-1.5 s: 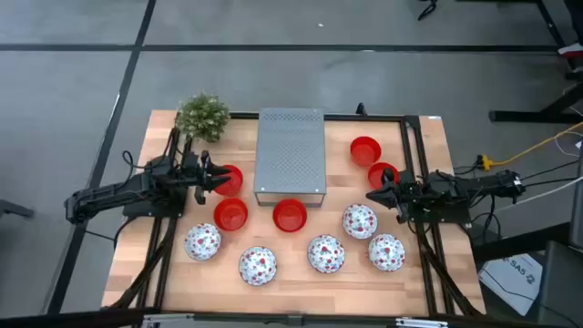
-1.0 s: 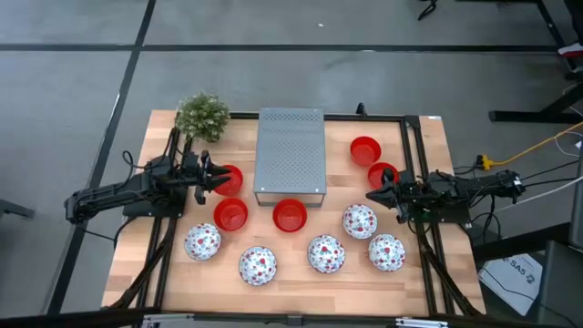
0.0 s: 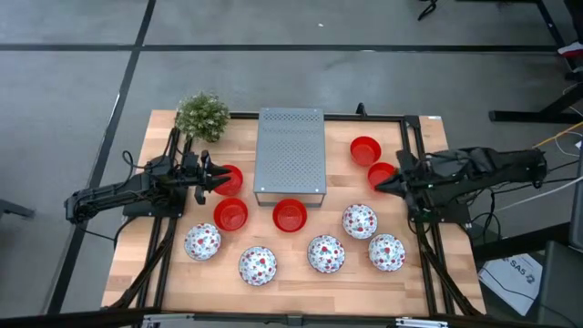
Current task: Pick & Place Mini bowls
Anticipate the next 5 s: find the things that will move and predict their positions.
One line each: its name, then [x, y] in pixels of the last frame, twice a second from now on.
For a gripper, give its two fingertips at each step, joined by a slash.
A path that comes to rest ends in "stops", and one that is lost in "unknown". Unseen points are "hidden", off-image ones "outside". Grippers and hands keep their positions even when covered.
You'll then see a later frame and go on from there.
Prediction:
red mini bowl: [365, 150] [365, 150] [365, 150] [365, 150] [365, 150] [365, 150] [365, 150] [365, 150] [365, 150] [367, 150] [361, 136]
robot's right gripper: [369, 190]/[369, 189] [358, 213]/[358, 212] [345, 201]/[345, 200] [339, 160]/[339, 159] [345, 150]/[345, 149] [344, 156]/[349, 149] [352, 160]/[357, 153] [354, 164]/[359, 158] [356, 163]/[361, 157] [358, 160]/[358, 160] [352, 146]/[352, 146]

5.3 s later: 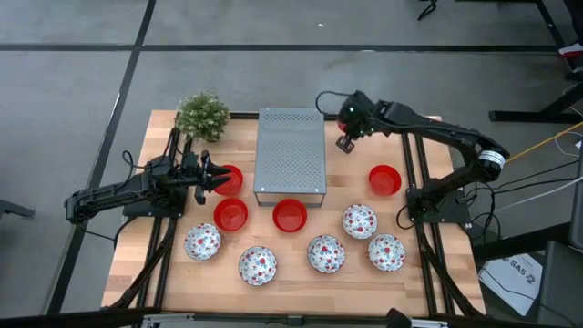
red mini bowl: [353, 121] [327, 103] [302, 99] [289, 112] [291, 119] stops
robot's right gripper: [345, 127]/[345, 127] [332, 105]/[332, 105] [301, 111]/[301, 111] [295, 131]/[295, 131] [300, 135]/[299, 131] [302, 131]/[302, 121] [326, 135]/[331, 122] [349, 165]/[356, 153] [355, 215]/[360, 203] [353, 232]/[357, 220] [351, 242]/[355, 229]

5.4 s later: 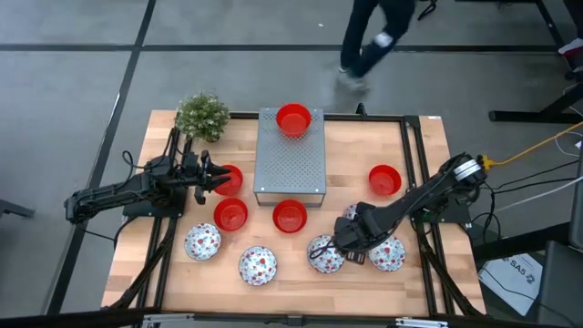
white floral mini bowl: [360, 221] [360, 220] [359, 216] [358, 213] [356, 198] [342, 174] [318, 164] [301, 162] [285, 161] [289, 160] [281, 162]
robot's right gripper: [352, 243]/[355, 230] [354, 238]/[355, 234] [353, 236]/[354, 235] [353, 235]/[353, 235] [350, 214]/[350, 214] [343, 185]/[343, 184] [316, 184]/[316, 183] [302, 182]/[301, 182] [296, 176]/[295, 176] [297, 175]/[296, 173] [296, 174]/[294, 169]

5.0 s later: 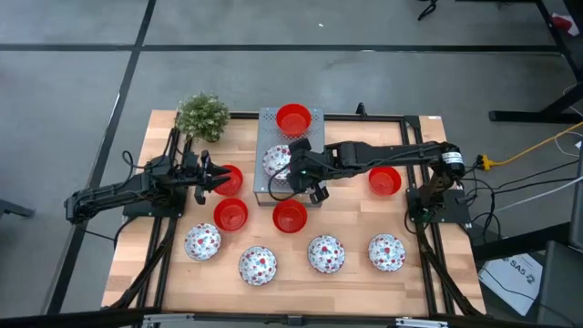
robot's right gripper: [295, 174]/[294, 169] [300, 178]/[296, 166] [307, 200]/[307, 187] [338, 213]/[340, 200] [364, 208]/[370, 198] [372, 206]/[378, 197] [369, 198]/[377, 191] [367, 193]/[375, 187] [368, 193]/[376, 188] [368, 195]/[369, 195] [364, 198]/[364, 198]

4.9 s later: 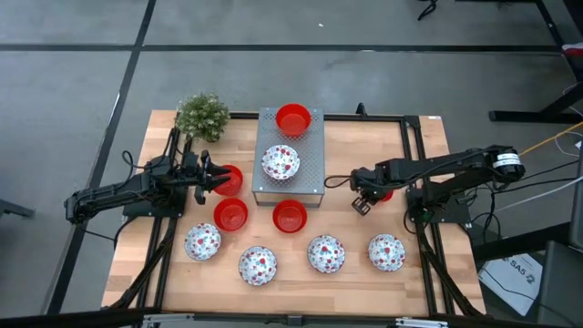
red mini bowl: [378, 187] [364, 180] [351, 151] [338, 128] [321, 115] [303, 106] [295, 106] [296, 109] stops
robot's left gripper: [232, 171]/[231, 177] [232, 171]/[231, 177] [232, 171]/[231, 177] [231, 168]/[231, 174] [231, 164]/[231, 168] [229, 160]/[229, 162] [230, 161]/[230, 163] [230, 161]/[230, 165] stops
robot's right gripper: [365, 198]/[365, 198] [355, 191]/[355, 191] [343, 167]/[343, 166] [331, 135]/[331, 135] [315, 129]/[315, 129] [295, 120]/[295, 120] [291, 121]/[291, 121] stops

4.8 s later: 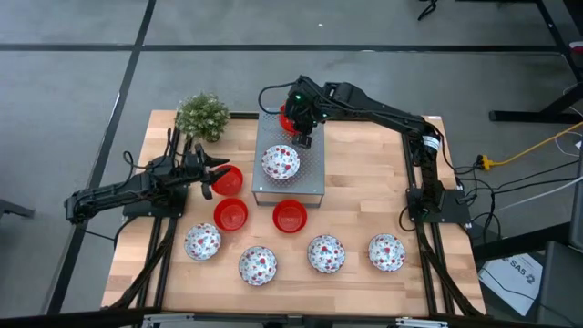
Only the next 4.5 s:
robot's right gripper: [294, 125]/[295, 120] [294, 123]/[294, 122] [295, 125]/[295, 125] [294, 128]/[295, 124] [293, 127]/[294, 122] [288, 122]/[290, 118] [294, 146]/[296, 143] [305, 201]/[306, 196] [322, 256]/[322, 250] [342, 283]/[342, 276]

